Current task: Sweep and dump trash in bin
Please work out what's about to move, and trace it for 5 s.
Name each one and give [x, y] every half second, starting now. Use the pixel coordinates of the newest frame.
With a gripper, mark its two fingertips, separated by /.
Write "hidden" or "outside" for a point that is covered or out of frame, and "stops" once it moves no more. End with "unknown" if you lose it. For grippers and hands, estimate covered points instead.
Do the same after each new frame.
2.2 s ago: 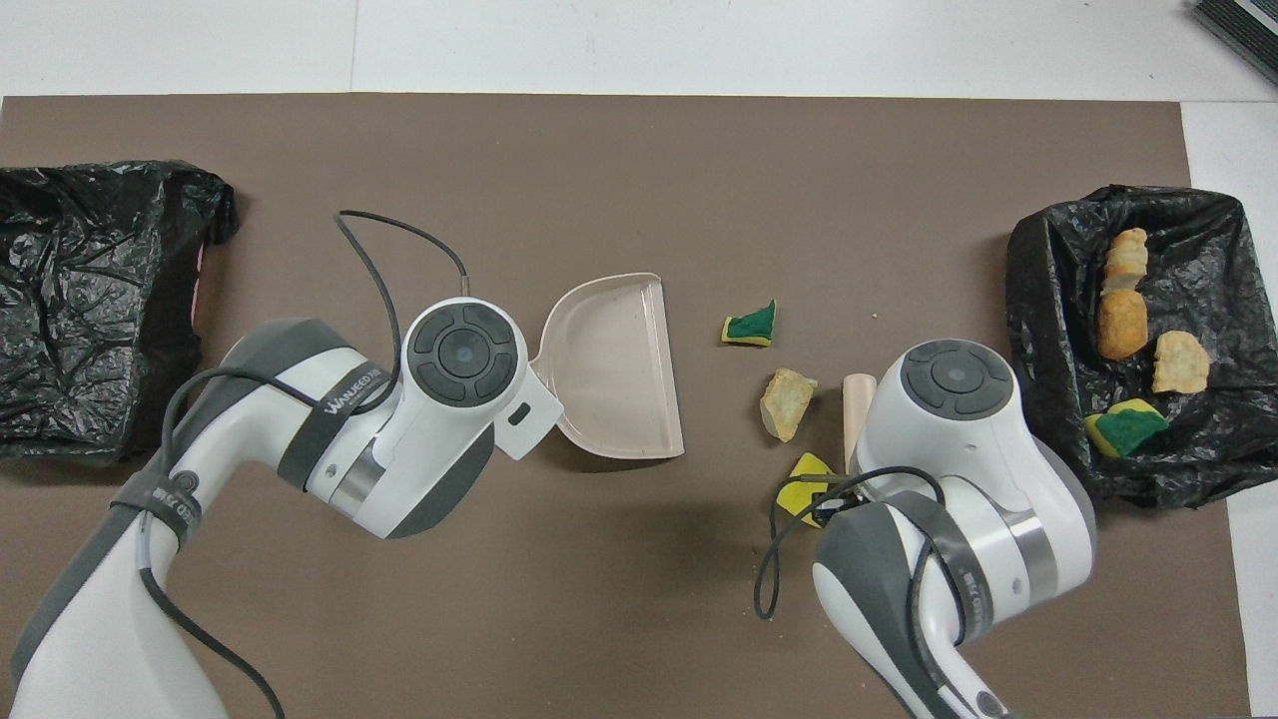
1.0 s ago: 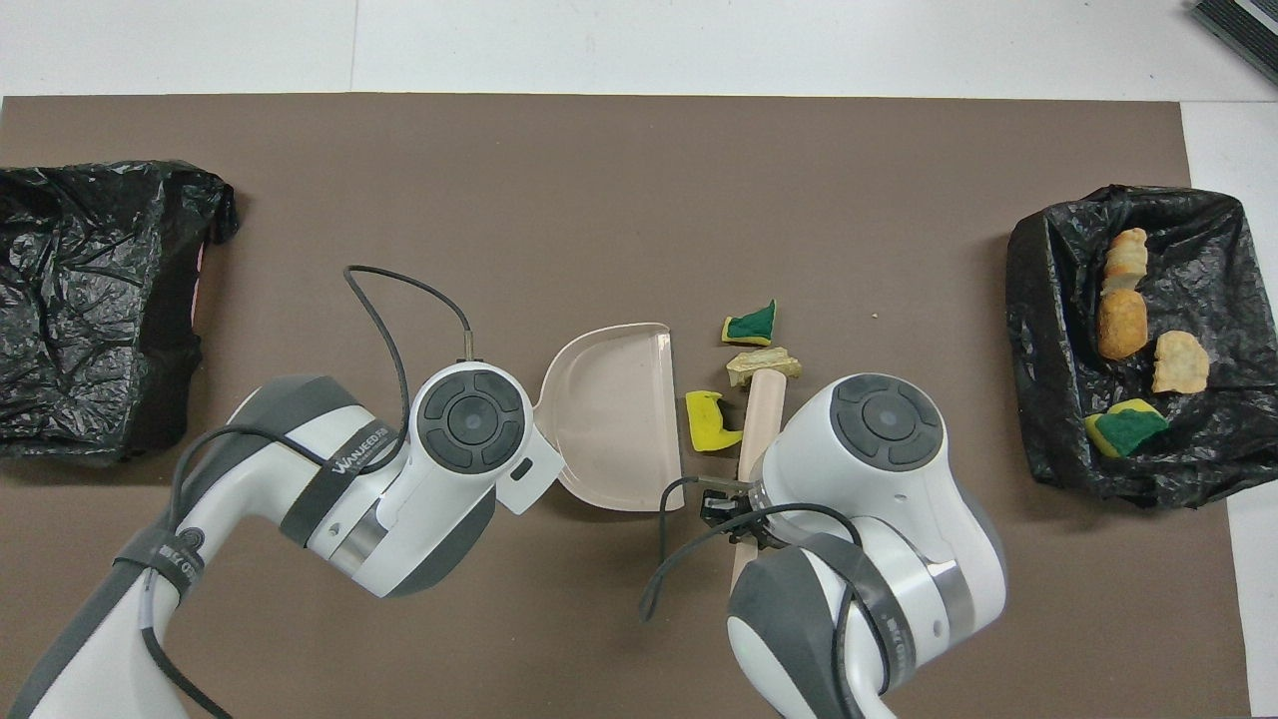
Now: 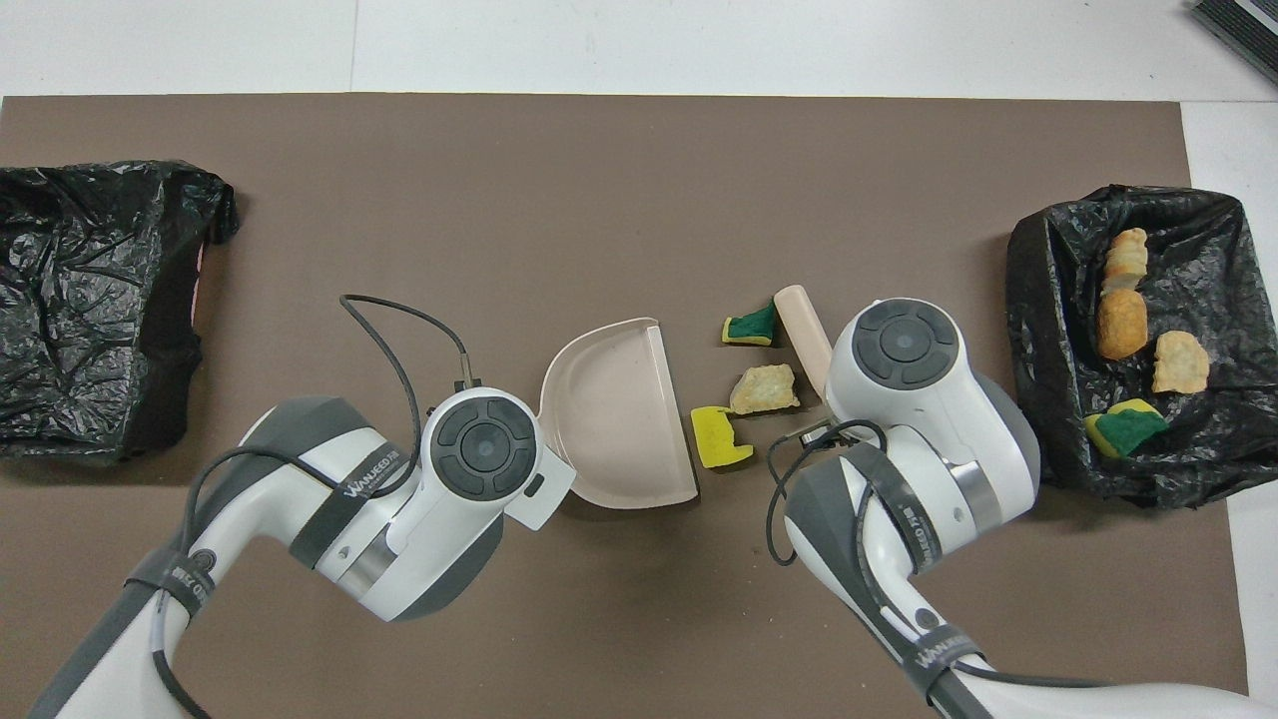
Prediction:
beige dustpan: [589, 419] [589, 437] [587, 437] [557, 429] stops
beige hand brush: [841, 409] [741, 448] [707, 466] [720, 452] [728, 453] [695, 465] [698, 475] [703, 484] [676, 526] [635, 582] [607, 630]
green and yellow sponge piece: [749, 326] [667, 364] [633, 381] [645, 369] [657, 370] [627, 377] [628, 391] [630, 405] [612, 417] [586, 430] [565, 469]
yellow sponge piece: [719, 435] [686, 496] [659, 500] [605, 491] [597, 489] [597, 489] [598, 489] [599, 489] [595, 488] [589, 486] [595, 473]
tan bread chunk: [763, 389] [696, 434] [650, 457] [591, 452] [585, 449] [585, 449] [585, 450] [585, 451] [571, 454] [551, 457] [555, 449]
robot's left gripper: [478, 456]/[475, 431] [481, 471]/[477, 446] [476, 471]/[472, 446] [445, 447]/[444, 422] stops
robot's right gripper: [855, 427]/[837, 435] [755, 468]/[737, 476] [691, 497]/[673, 503] [757, 481]/[737, 486] [742, 492]/[722, 497] [698, 525]/[679, 531] [737, 509]/[718, 517] [729, 511]/[710, 519] [662, 559]/[642, 564] [657, 637]/[635, 642] [628, 687]/[605, 692]

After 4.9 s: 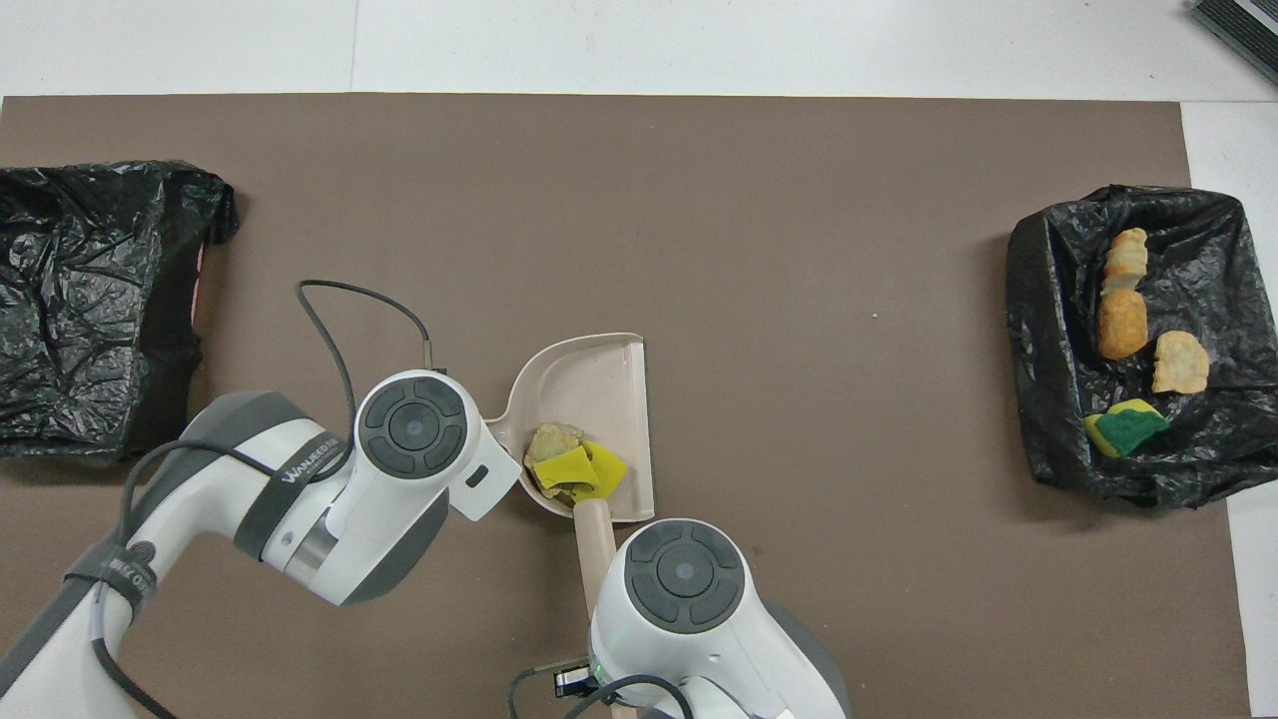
beige dustpan: [549, 429] [547, 429] [506, 399] [348, 332] [284, 307] [71, 268] [1, 272] hidden hidden [34, 263] [201, 240]
beige hand brush: [607, 629] [609, 633] [617, 640] [606, 606] [601, 593] stops
green and yellow sponge piece: [565, 469] [565, 469] [522, 436] [364, 373] [303, 351] [79, 315] hidden [49, 319] [106, 347] stops
yellow sponge piece: [595, 473] [595, 473] [555, 448] [409, 386] [352, 363] [121, 328] [19, 337] [34, 345] [37, 335] [46, 340] hidden
tan bread chunk: [555, 449] [555, 449] [512, 419] [358, 360] [299, 339] [74, 303] hidden [3, 353] [10, 350] hidden hidden
robot's left gripper: [440, 445]/[439, 420] [435, 439]/[435, 414] [365, 396]/[365, 370] [216, 363]/[212, 337] outside outside outside outside outside outside [40, 284]/[30, 255]
robot's right gripper: [630, 685]/[607, 690] [642, 707]/[618, 710] [633, 708]/[610, 710] [623, 655]/[602, 656] [627, 611]/[581, 615] [697, 506]/[611, 513] [803, 404]/[713, 422] [1022, 308]/[929, 337] [1176, 289]/[1070, 313] [1174, 349]/[1064, 349] [1175, 352]/[1066, 351]

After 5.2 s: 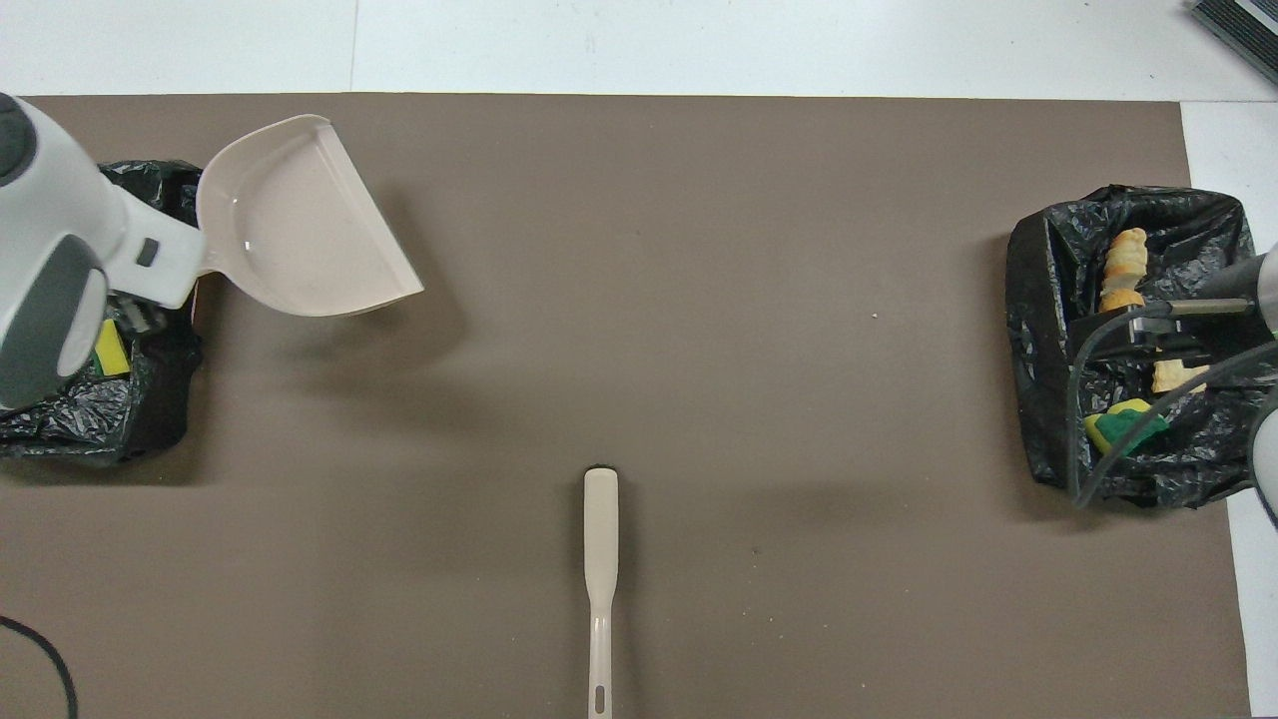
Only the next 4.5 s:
beige dustpan: [274, 230] [407, 224] [550, 266] [567, 268] [584, 270] [599, 272] stops
robot's left gripper: [170, 307]/[154, 281] [438, 355]/[413, 345] [570, 365]/[545, 364] [612, 355]/[587, 356] [625, 367]/[593, 368] [623, 343]/[546, 347] [432, 303]/[341, 300] [234, 314]/[128, 299] [89, 343]/outside [78, 345]/outside
robot's right gripper: [1182, 352]/[1075, 350] [1202, 358]/[1096, 356] [1226, 326]/[1117, 330] [1234, 327]/[1124, 329] [1251, 330]/[1141, 330] [1258, 331]/[1148, 330] [1246, 329]/[1136, 330] stops

